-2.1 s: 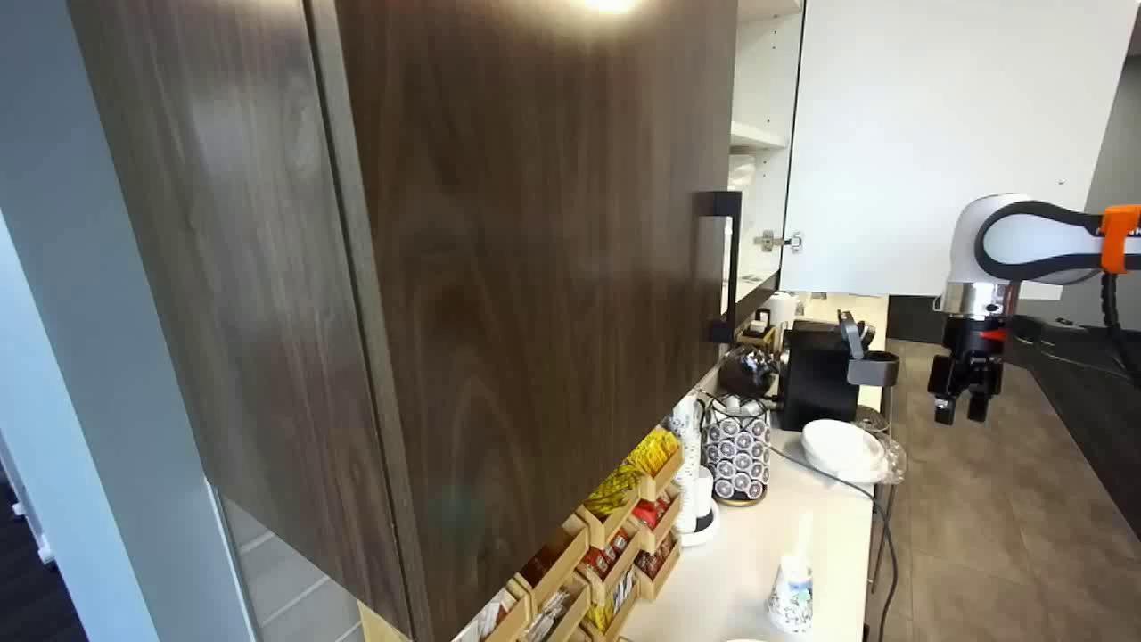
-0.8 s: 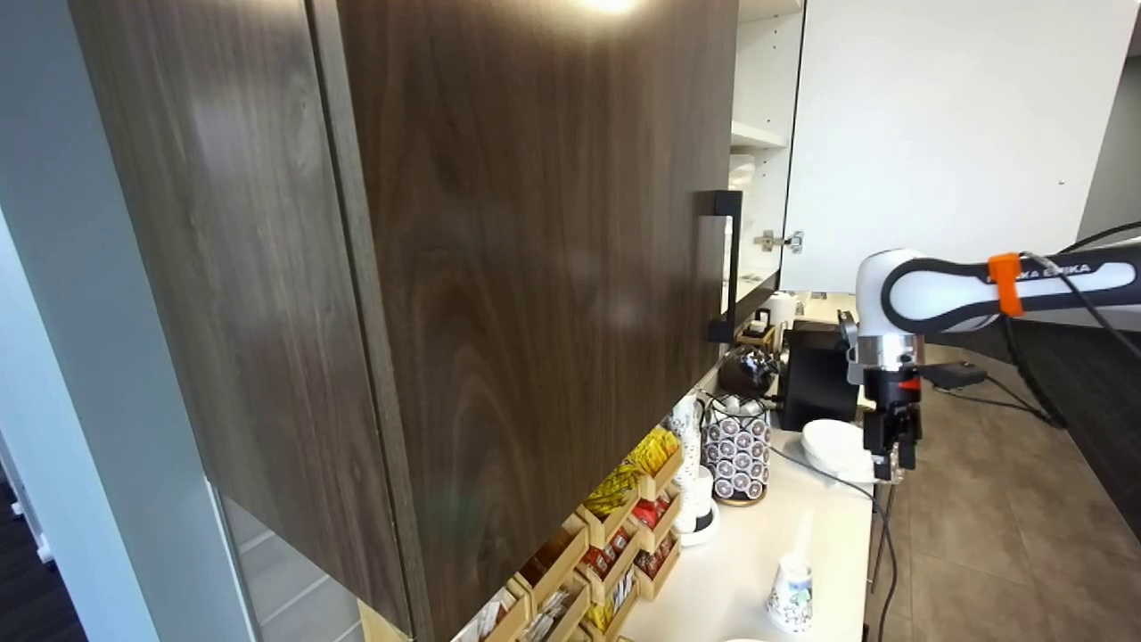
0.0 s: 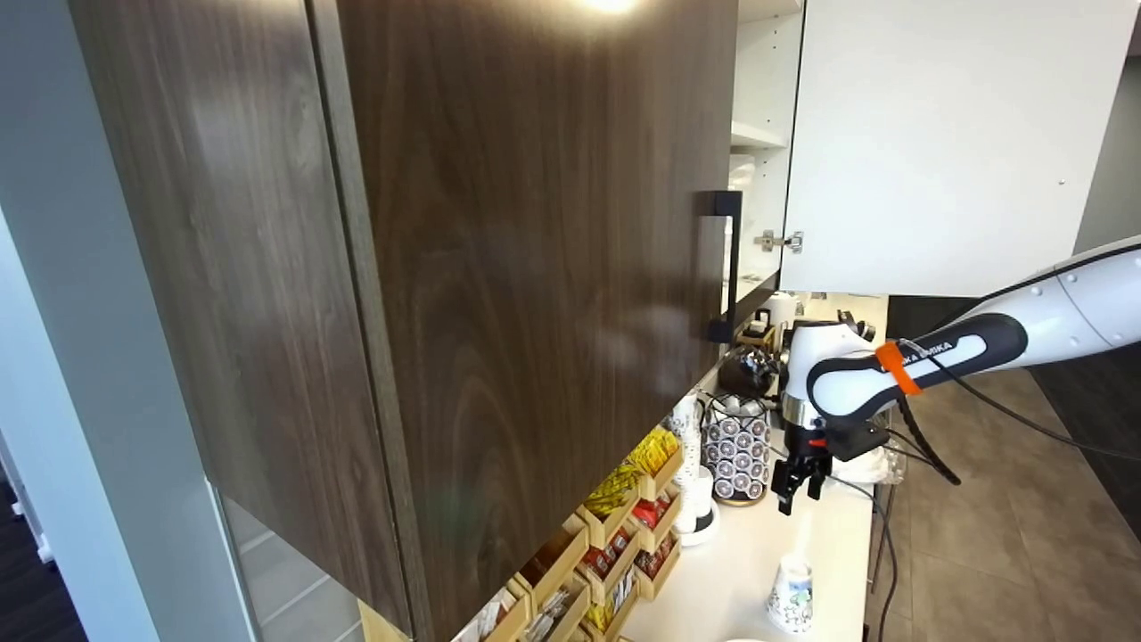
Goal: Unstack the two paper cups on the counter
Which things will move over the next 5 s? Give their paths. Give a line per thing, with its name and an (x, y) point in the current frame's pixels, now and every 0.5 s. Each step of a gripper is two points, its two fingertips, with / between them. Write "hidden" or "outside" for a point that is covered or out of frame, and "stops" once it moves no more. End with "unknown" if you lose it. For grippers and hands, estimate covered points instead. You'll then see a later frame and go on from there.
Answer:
gripper: (814, 498)/(788, 512) (819, 501)/(794, 520) (813, 531)/(790, 552) (818, 558)/(793, 578) (813, 566)/(787, 584) (809, 563)/(782, 580) (809, 563)/(782, 580) (808, 563)/(782, 579) (802, 566)/(784, 577) (801, 563)/(782, 574) (797, 548)/(779, 559)

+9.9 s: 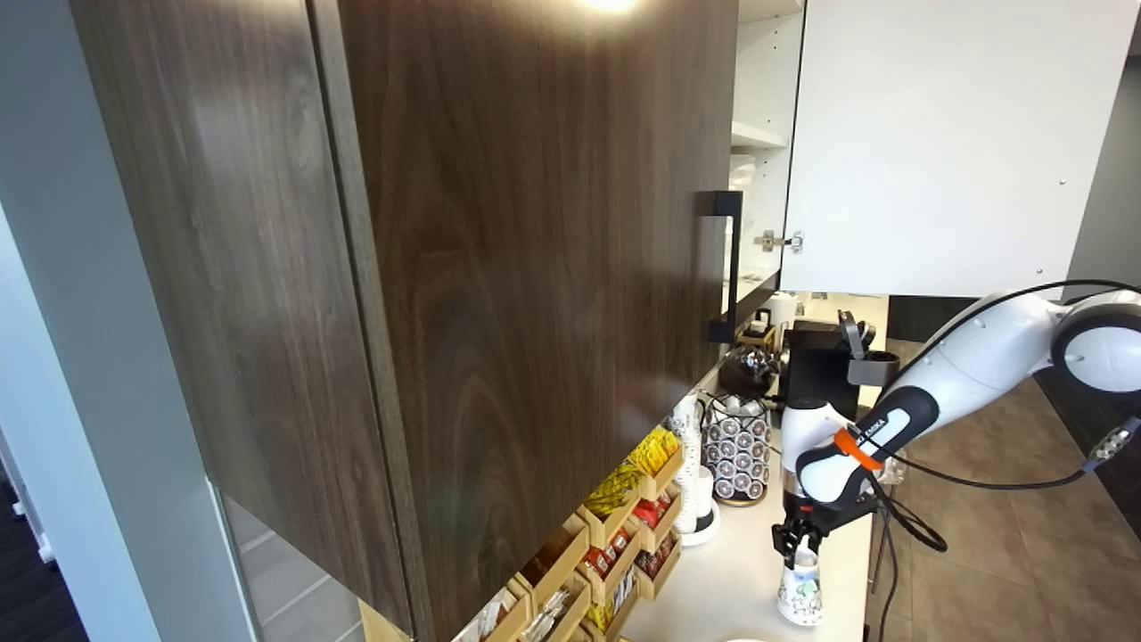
patterned paper cup: (801, 587) (801, 587) (801, 587) (801, 587) (800, 586) (799, 586) (799, 585) (798, 584) (797, 583) (789, 562) (785, 536)
gripper: (811, 557)/(791, 567) (812, 556)/(792, 568) (811, 556)/(792, 567) (811, 555)/(791, 566) (810, 555)/(790, 566) (810, 555)/(790, 566) (810, 554)/(790, 566) (810, 554)/(790, 565) (809, 552)/(789, 563) (800, 531)/(781, 542) (798, 505)/(779, 517)

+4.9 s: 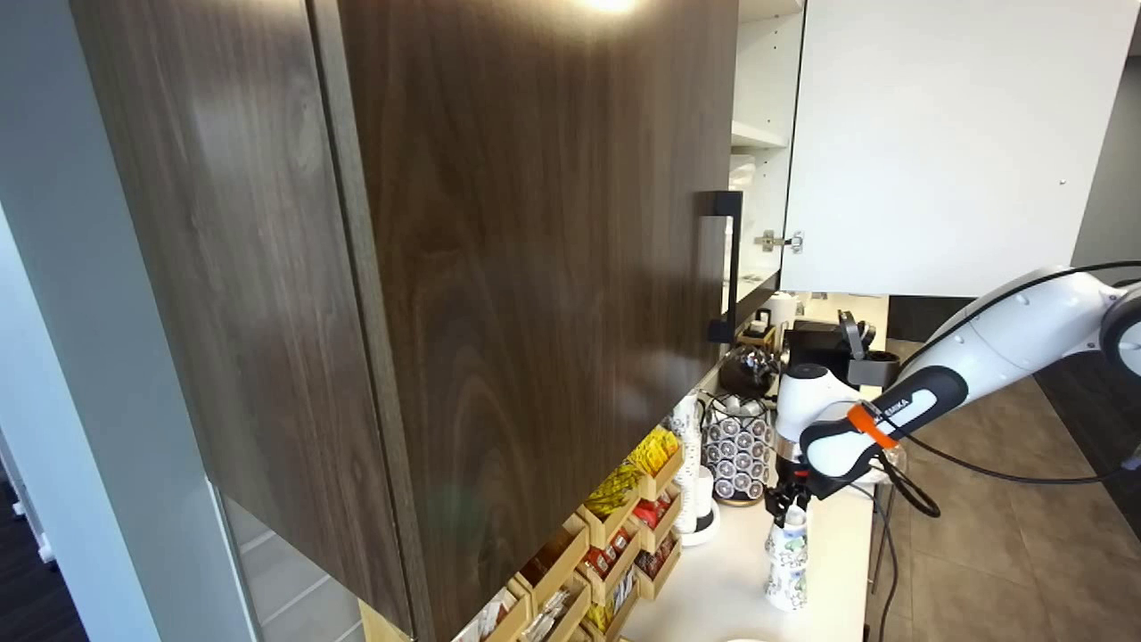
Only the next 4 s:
patterned paper cup: (788, 542) (778, 520) (764, 540) (749, 561) (736, 577) (731, 584) stops
gripper: (799, 513)/(780, 525) (790, 495)/(772, 508) (775, 505)/(759, 520) (758, 532)/(745, 549) (743, 547)/(732, 564) (738, 555)/(727, 571) (737, 541)/(720, 563) (752, 520)/(729, 538) (798, 519)/(764, 531)

